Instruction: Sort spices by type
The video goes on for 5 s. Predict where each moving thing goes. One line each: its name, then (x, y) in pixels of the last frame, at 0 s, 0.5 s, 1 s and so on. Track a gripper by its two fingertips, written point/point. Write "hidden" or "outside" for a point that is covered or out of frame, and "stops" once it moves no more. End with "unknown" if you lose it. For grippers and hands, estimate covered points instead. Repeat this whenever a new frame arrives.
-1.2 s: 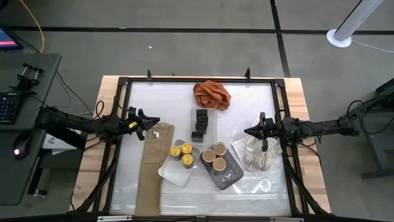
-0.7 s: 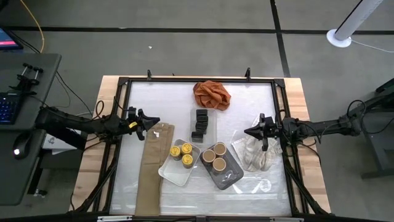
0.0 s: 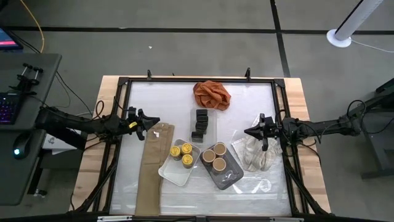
robot's left gripper: (160, 120)/(160, 120) (160, 120)/(160, 120) (160, 120)/(160, 120) (160, 120)/(160, 120) (155, 116)/(155, 116) (149, 110)/(149, 110) (149, 110)/(149, 110) (155, 119)/(155, 119) (155, 131)/(155, 131) stops

